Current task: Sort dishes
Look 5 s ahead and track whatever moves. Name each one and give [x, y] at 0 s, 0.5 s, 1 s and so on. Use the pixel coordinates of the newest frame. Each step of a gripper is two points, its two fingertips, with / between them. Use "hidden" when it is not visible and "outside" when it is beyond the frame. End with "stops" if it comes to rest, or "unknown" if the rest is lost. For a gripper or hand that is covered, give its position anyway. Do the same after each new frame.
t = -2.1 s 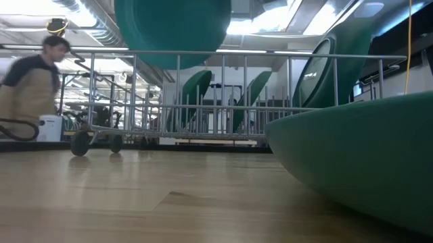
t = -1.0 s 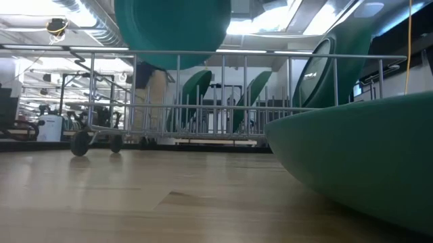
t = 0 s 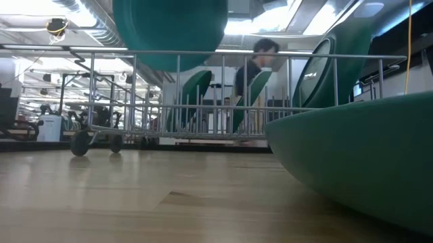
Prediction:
green plate: [170, 16] [167, 19] [170, 17] [175, 24] [177, 30] [182, 28] [193, 22] [210, 6] [204, 0] hidden [217, 2]

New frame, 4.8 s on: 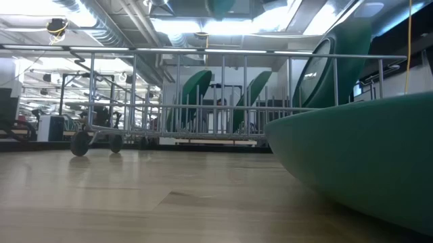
green plate: [221, 0] [213, 6] [210, 14] [225, 31] [225, 36] [225, 31] [226, 26] [227, 21] [232, 20] [237, 30] [239, 37]
right gripper: outside outside outside [208, 14]/[221, 11] [209, 26]/[221, 24] [213, 24]/[223, 22] [217, 21]/[226, 21] [221, 15]/[228, 15] [230, 16]/[237, 17] [240, 23]/[248, 25] [240, 25]/[247, 27]

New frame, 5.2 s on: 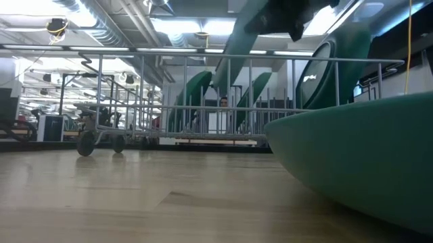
green plate: [239, 38] [237, 37] [246, 40] [248, 52] [246, 67] [247, 73] [249, 73] stops
right gripper: [238, 27]/[246, 29] [237, 22]/[244, 24] [246, 24]/[253, 26] [247, 32]/[254, 34] [239, 51]/[246, 54] [244, 50]/[251, 55] [258, 36]/[265, 45] [269, 24]/[276, 37] outside outside outside

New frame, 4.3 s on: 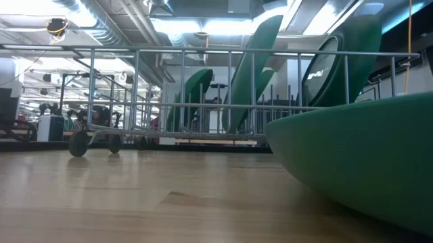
green plate: [382, 155] [382, 155] [382, 155] [381, 138] [378, 94] [374, 50] [372, 24] hidden hidden hidden hidden
left gripper: outside outside outside [264, 146]/[319, 94] [286, 120]/[323, 82] [308, 94]/[327, 70] [321, 78]/[329, 62] outside outside outside outside

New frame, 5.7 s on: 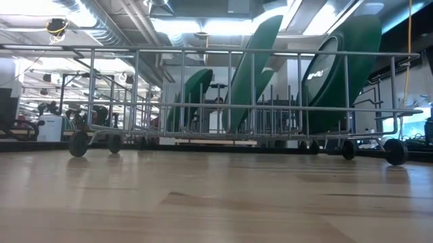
green plate: hidden [191, 0] [187, 0] [186, 0] [187, 0] [189, 0] [190, 0] [192, 0] [199, 0] [197, 9] [191, 26]

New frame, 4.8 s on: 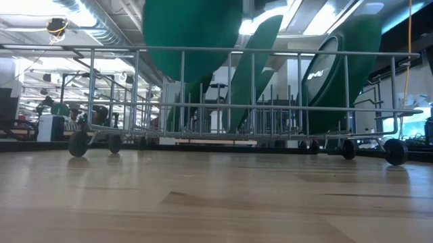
green plate: [193, 24] [189, 30] [187, 39] [190, 56] [188, 65] [188, 68] stops
right gripper: outside outside [193, 5]/[201, 7] [196, 11]/[204, 13] [196, 16]/[203, 18] [196, 18]/[204, 20] stops

